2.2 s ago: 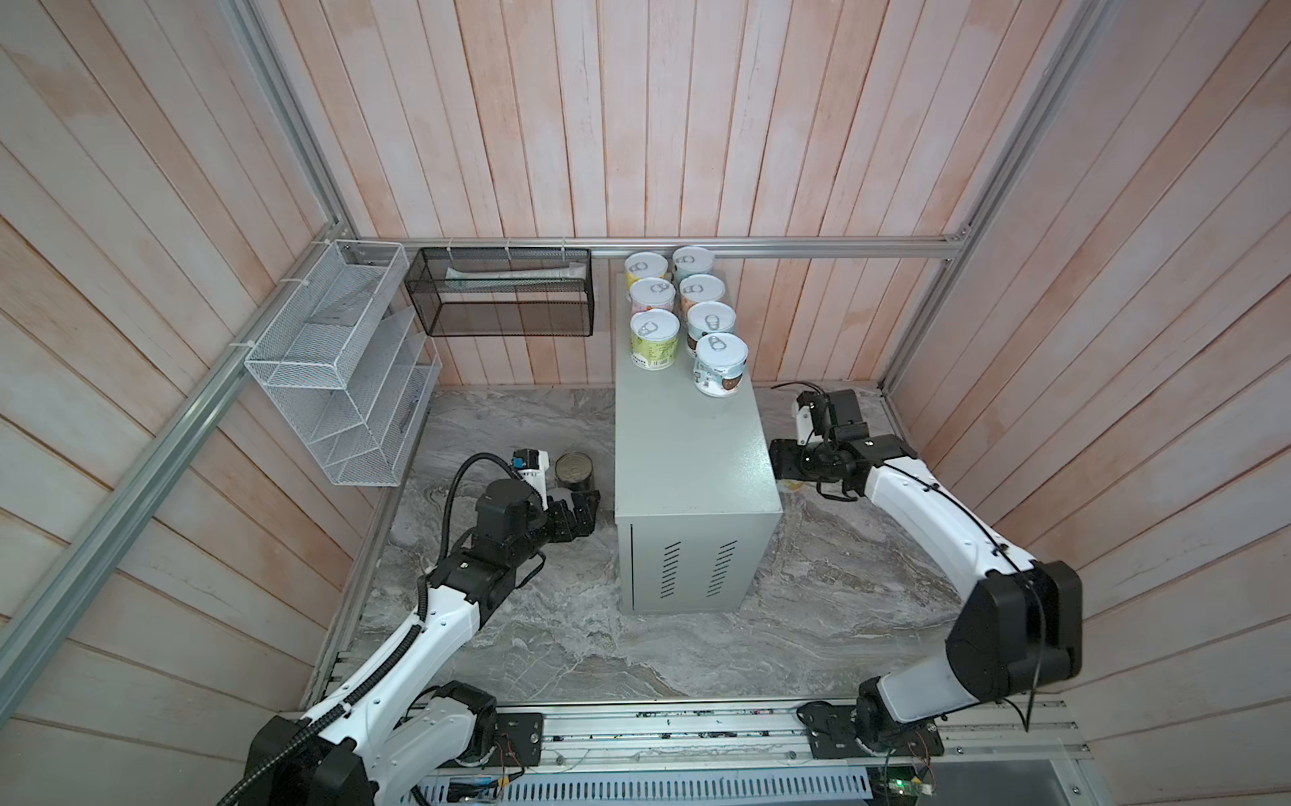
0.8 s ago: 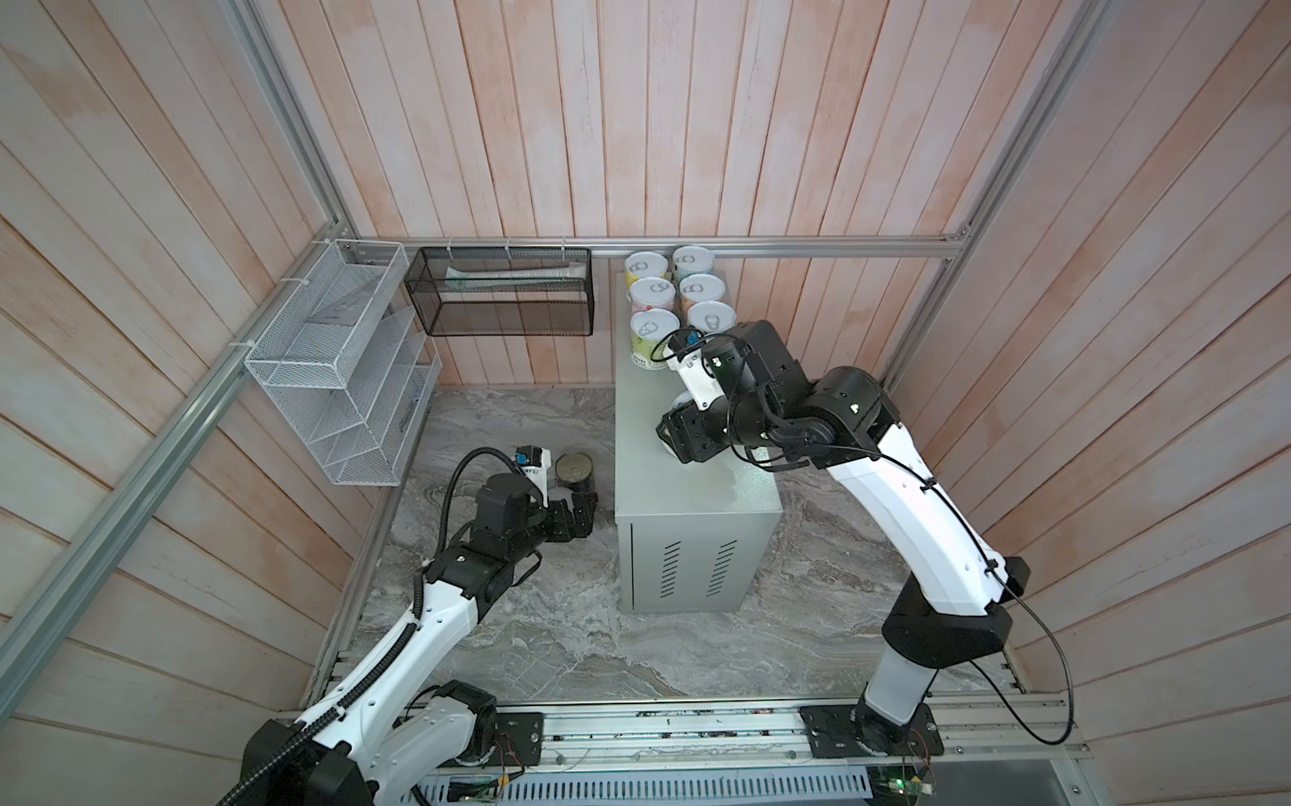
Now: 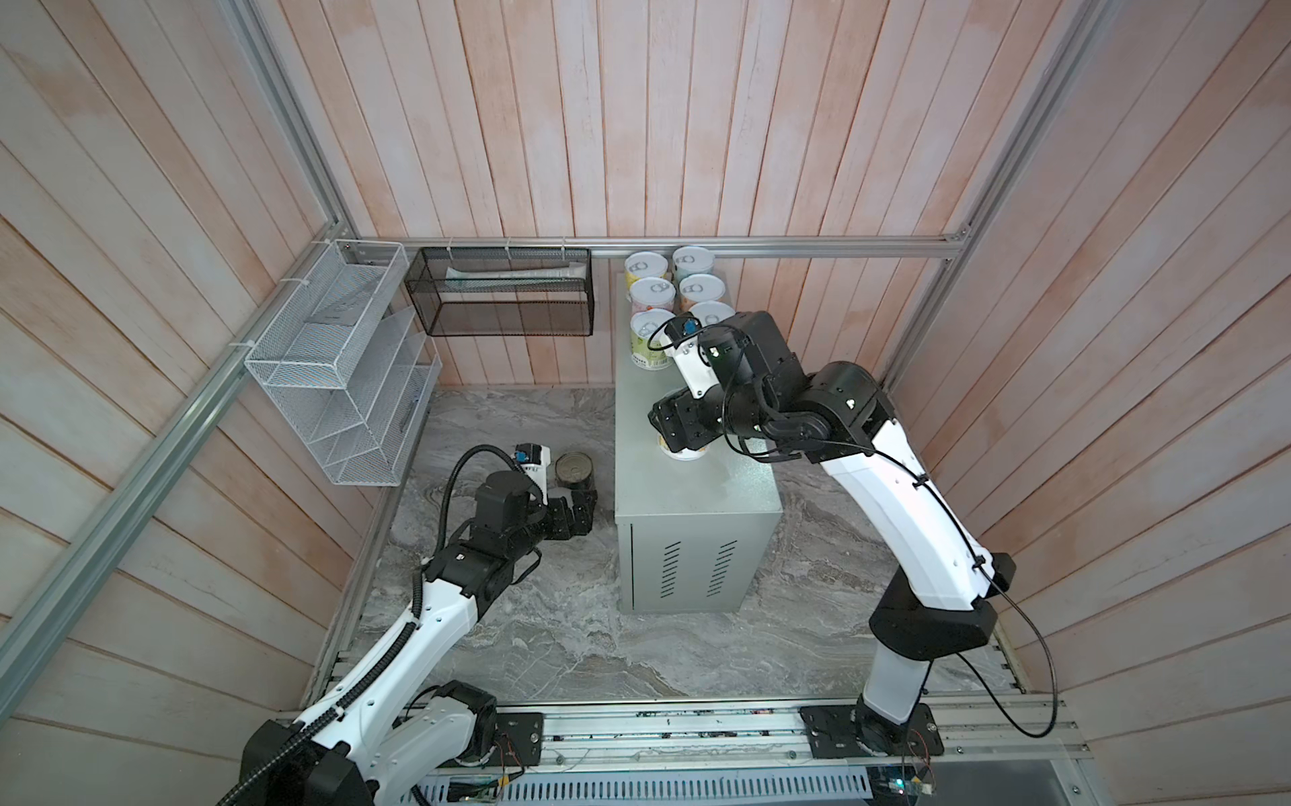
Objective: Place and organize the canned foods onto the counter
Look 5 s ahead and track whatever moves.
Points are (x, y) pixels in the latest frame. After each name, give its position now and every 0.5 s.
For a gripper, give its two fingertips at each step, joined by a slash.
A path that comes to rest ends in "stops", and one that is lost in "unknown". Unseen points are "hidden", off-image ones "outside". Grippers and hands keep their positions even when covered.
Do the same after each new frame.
yellow can with pull-tab lid: (686, 423) (686, 423) (686, 423) (685, 422) (684, 421) (675, 404) (669, 390) (666, 376) stops
robot's left gripper: (549, 496)/(595, 495) (531, 469)/(582, 469) (528, 411)/(589, 422) (572, 415)/(627, 438) (575, 418)/(629, 438) (570, 422)/(624, 440) (562, 424)/(615, 438) (559, 427)/(612, 440) (558, 429)/(611, 442) (542, 433)/(600, 442) (508, 456)/(567, 456)
robot's right gripper: (650, 419)/(695, 394) (668, 392)/(713, 369) (729, 410)/(759, 396) (699, 446)/(727, 432) (685, 437)/(711, 424) (675, 424)/(700, 413) (665, 409)/(691, 401) (663, 396)/(690, 388) (658, 393)/(685, 385) (668, 390)/(696, 380) (842, 361)/(880, 369)

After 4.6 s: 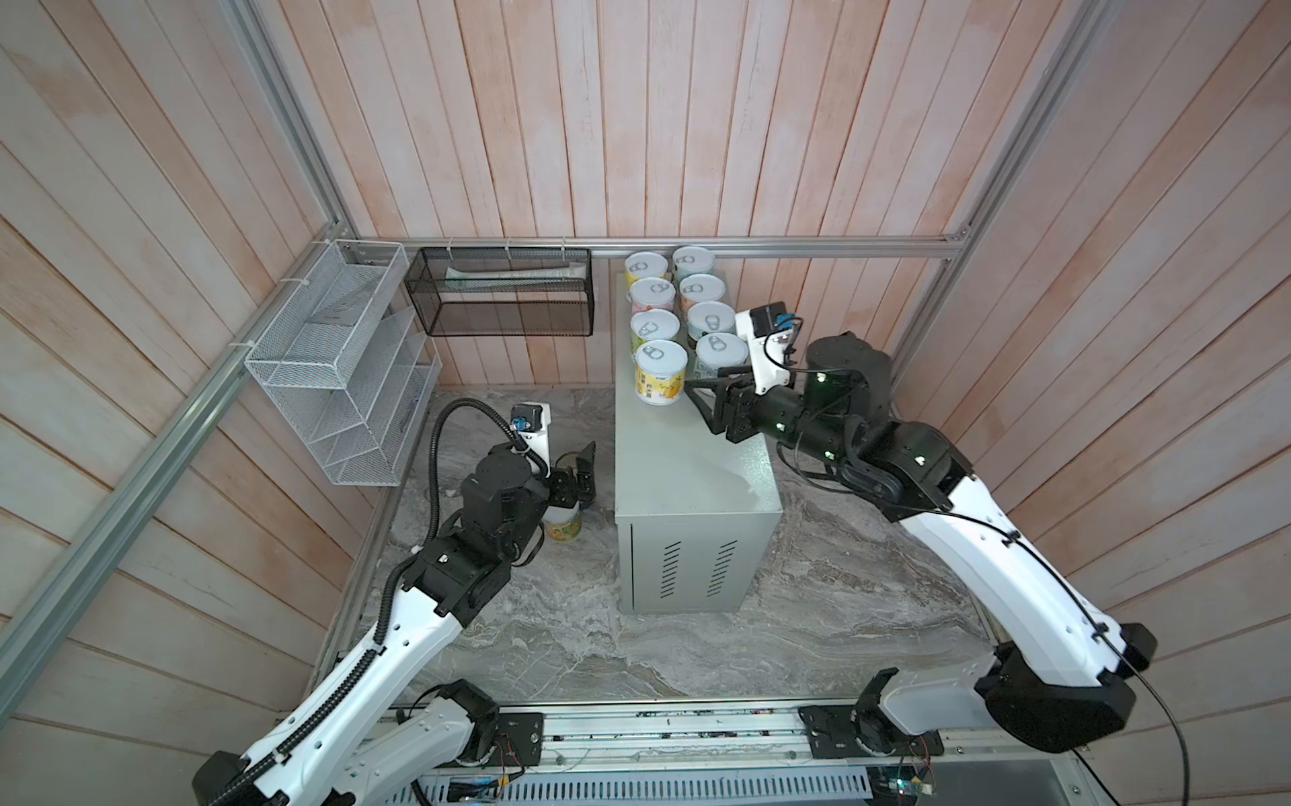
robot's left gripper: (534, 438)/(592, 446) (513, 459)/(571, 460) (527, 477)/(581, 475) (526, 504)/(577, 499) (531, 512)/(580, 506) (539, 511)/(586, 505) (538, 517)/(585, 510) (542, 515)/(588, 506) stops
robot's right gripper: (686, 385)/(717, 374) (846, 367)/(883, 376) (824, 409)/(859, 422) (803, 429)/(843, 444) (791, 441)/(825, 457) (779, 439)/(813, 456) (778, 440)/(810, 457) (774, 441)/(804, 457) (772, 443)/(800, 459) stops

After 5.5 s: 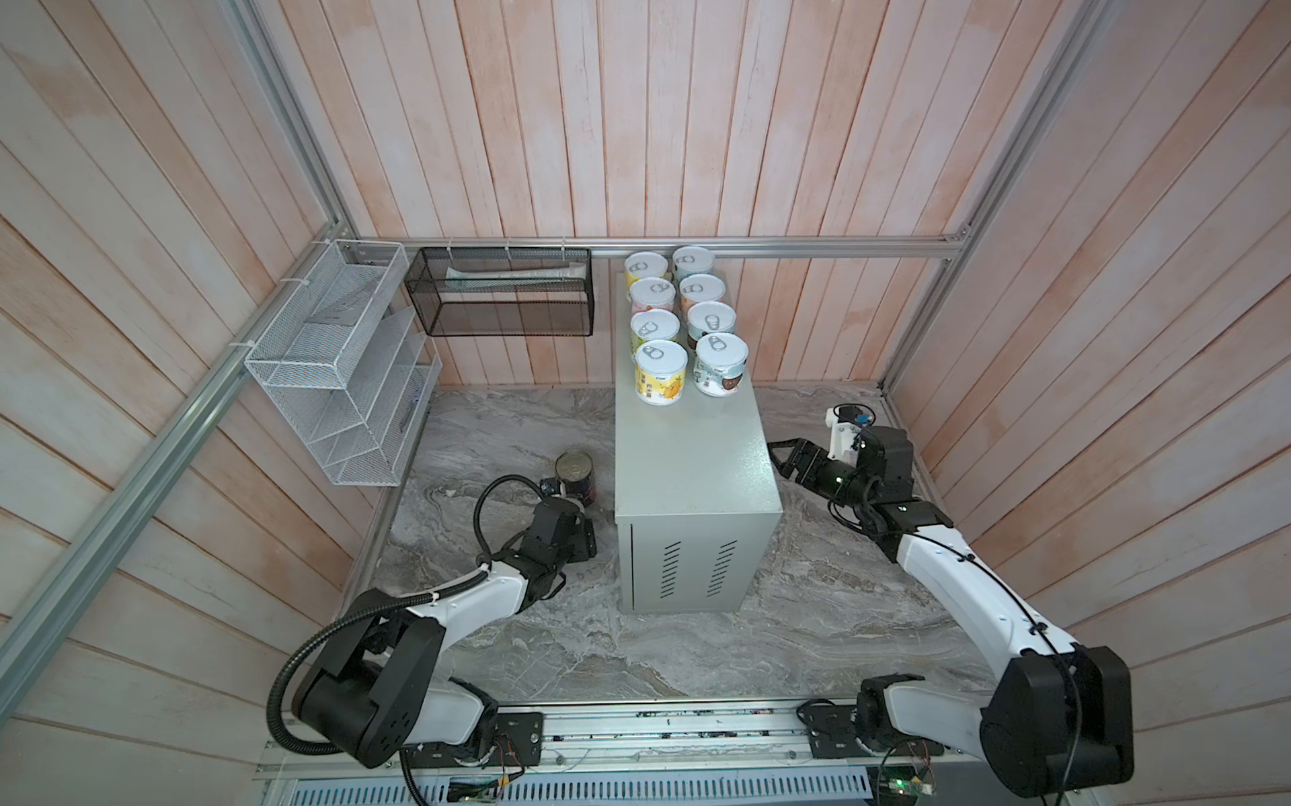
orange and green can with white lid: hidden hidden (571, 427) (584, 405) (635, 400) (660, 403) stops
robot's left gripper: (555, 531)/(590, 527) (536, 493)/(577, 494) (544, 439)/(588, 445) (558, 400)/(604, 412) (615, 395)/(659, 415) (641, 397)/(684, 419) (639, 397)/(683, 418) (641, 395)/(685, 416) (634, 374)/(694, 400) (619, 356)/(682, 384) (524, 358)/(597, 372)
robot's right gripper: (768, 447)/(794, 461) (770, 446)/(796, 460) (773, 446)/(800, 459) (779, 435)/(808, 447) (789, 434)/(821, 446) (792, 432)/(824, 444) (788, 432)/(821, 444) (786, 431)/(818, 443) (784, 431)/(816, 443) (785, 431)/(817, 443) (803, 410)/(842, 421)

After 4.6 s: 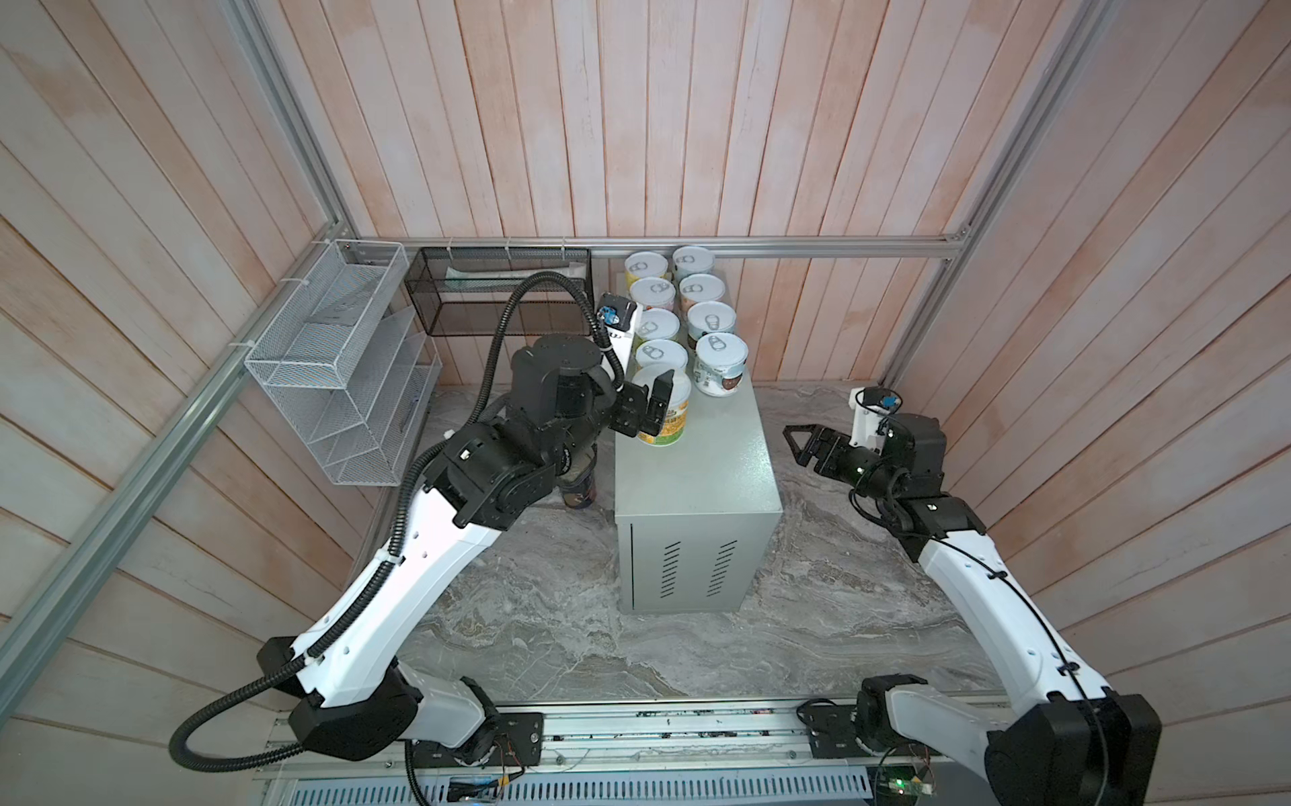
robot's left gripper: (603, 349)/(670, 375) (508, 376)/(579, 384) (509, 420)/(568, 418) (534, 450)/(584, 445) (545, 462)/(592, 457) (552, 468)/(596, 464) (556, 468)/(595, 464) (557, 468)/(592, 464) (556, 467)/(590, 464) (557, 469)/(590, 466) (562, 482)/(596, 481)
robot's right gripper: (787, 429)/(820, 441) (806, 409)/(845, 421) (802, 415)/(843, 428) (792, 425)/(830, 439) (790, 431)/(826, 444) (789, 432)/(824, 445) (787, 435)/(821, 448) (783, 440)/(816, 453) stops

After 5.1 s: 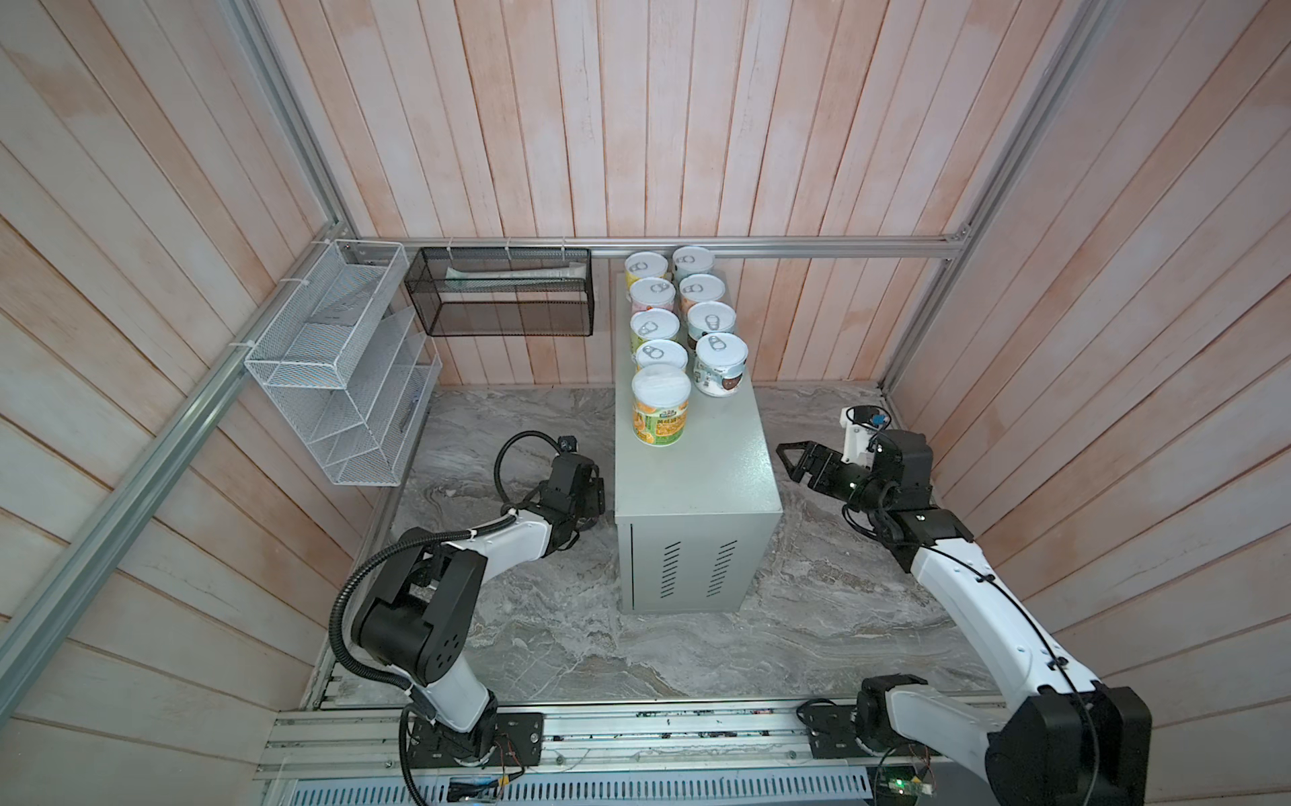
dark blue can with metal lid: hidden hidden hidden hidden hidden hidden hidden (555, 480) (550, 446) (600, 438) (664, 434)
robot's left gripper: (562, 488)/(597, 487) (552, 516)/(588, 514) (550, 536)/(596, 535) (552, 524)/(598, 520) (545, 523)/(593, 517) (553, 514)/(587, 510) (545, 520)/(582, 519) (533, 474)/(576, 479) (527, 434)/(575, 447) (583, 413)/(633, 441) (647, 410)/(694, 443)

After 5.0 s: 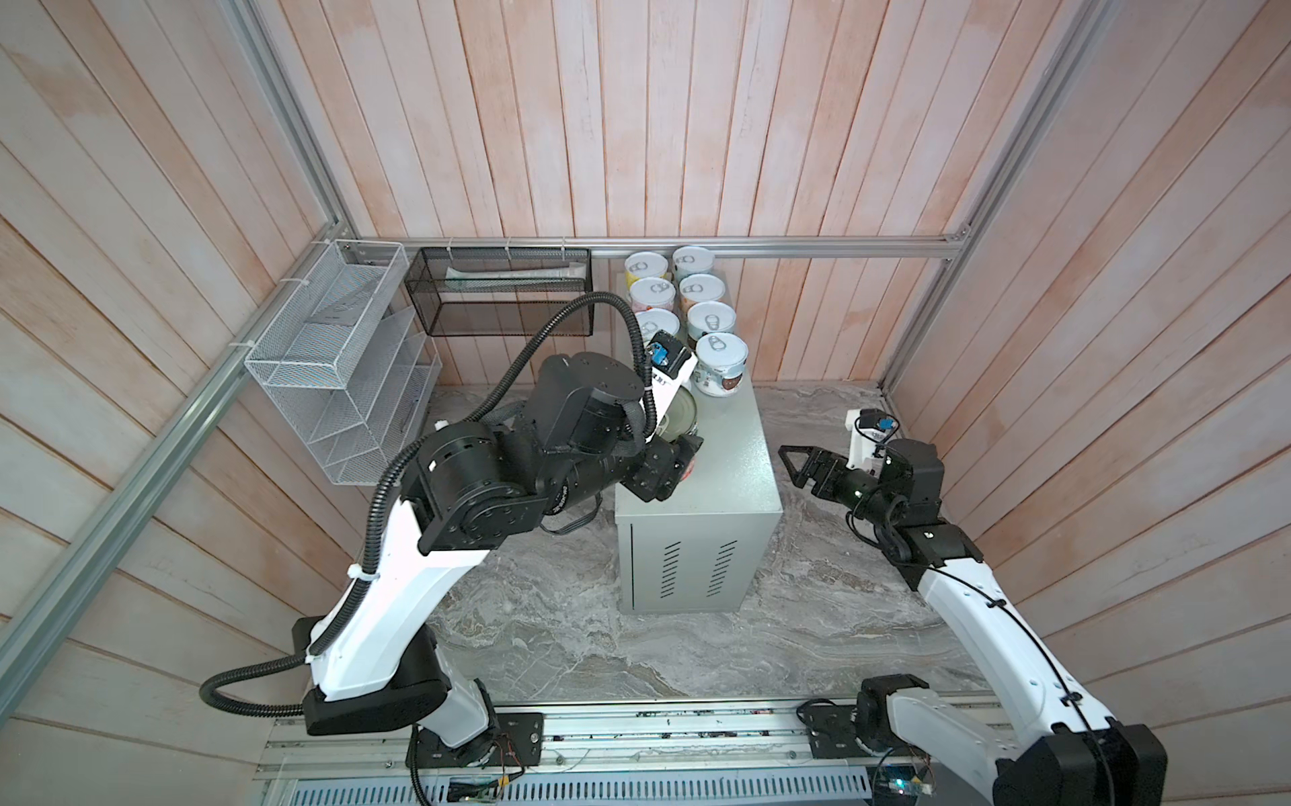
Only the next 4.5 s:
dark blue can with metal lid: (668, 433) (699, 433) (730, 433) (731, 431) (728, 429) (728, 429) (728, 429) (728, 429) (728, 425) (730, 415)
robot's left gripper: (651, 408)/(698, 442) (706, 405)/(750, 439) (719, 409)/(760, 442) (713, 401)/(756, 432) (714, 403)/(756, 433) (715, 381)/(774, 422) (709, 351)/(772, 393) (616, 298)/(692, 331) (548, 387)/(614, 401) (551, 407)/(611, 416)
robot's right gripper: (782, 449)/(814, 459) (805, 433)/(839, 440) (815, 427)/(851, 433) (816, 428)/(852, 434) (814, 429)/(849, 435) (811, 430)/(845, 435) (803, 425)/(833, 425) (774, 448)/(801, 427) (726, 466)/(756, 442) (723, 448)/(758, 430)

